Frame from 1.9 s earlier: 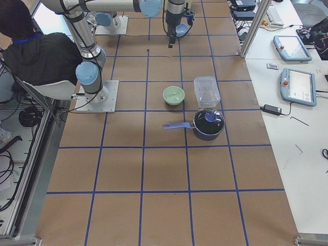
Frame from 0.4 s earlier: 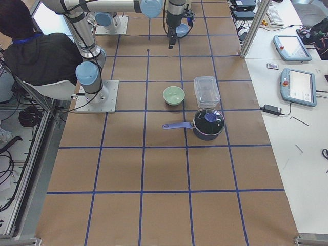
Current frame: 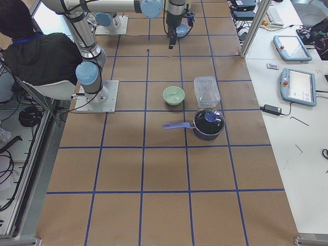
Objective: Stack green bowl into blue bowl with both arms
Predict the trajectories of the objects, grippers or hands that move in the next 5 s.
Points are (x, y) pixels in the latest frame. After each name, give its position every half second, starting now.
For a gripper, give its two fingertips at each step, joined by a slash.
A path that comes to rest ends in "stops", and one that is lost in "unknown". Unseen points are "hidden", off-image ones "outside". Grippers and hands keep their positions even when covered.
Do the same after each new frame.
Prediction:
left gripper: (171, 49)/(171, 46) (171, 49)/(172, 46) (172, 48)/(173, 46) (173, 48)/(173, 46) (173, 49)/(174, 47) (176, 57)/(177, 54) (180, 66)/(180, 63) (181, 78)/(181, 75) (180, 87)/(180, 83) (177, 89)/(177, 86) (174, 91)/(174, 88)
right gripper: (179, 26)/(179, 24) (180, 26)/(180, 24) (180, 26)/(180, 24) (180, 26)/(180, 24) (180, 26)/(180, 25) (180, 27)/(180, 25) (179, 27)/(179, 26) (178, 33)/(178, 31) (178, 38)/(178, 37) (179, 42)/(179, 40) (179, 45)/(179, 43)

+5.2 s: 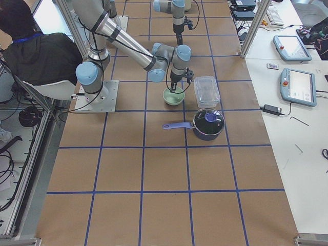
green bowl: (174, 95) (177, 87) (181, 80) (184, 72) (185, 63) (185, 54) (185, 50) (183, 50) (181, 51) stops
left gripper: (172, 92)/(173, 89) (177, 83)/(177, 81) (182, 74)/(182, 72) (186, 65)/(186, 63) (186, 57)/(186, 55) (187, 49)/(187, 47) (186, 44)/(186, 43) (185, 44)/(185, 43) (184, 44)/(184, 43) (185, 45)/(185, 43) (190, 47)/(191, 44)

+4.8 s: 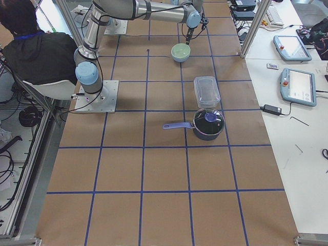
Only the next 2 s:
left gripper: (187, 45)/(188, 42) (196, 51)/(197, 48) (196, 52)/(197, 50) (189, 50)/(189, 47) (181, 47)/(181, 45)

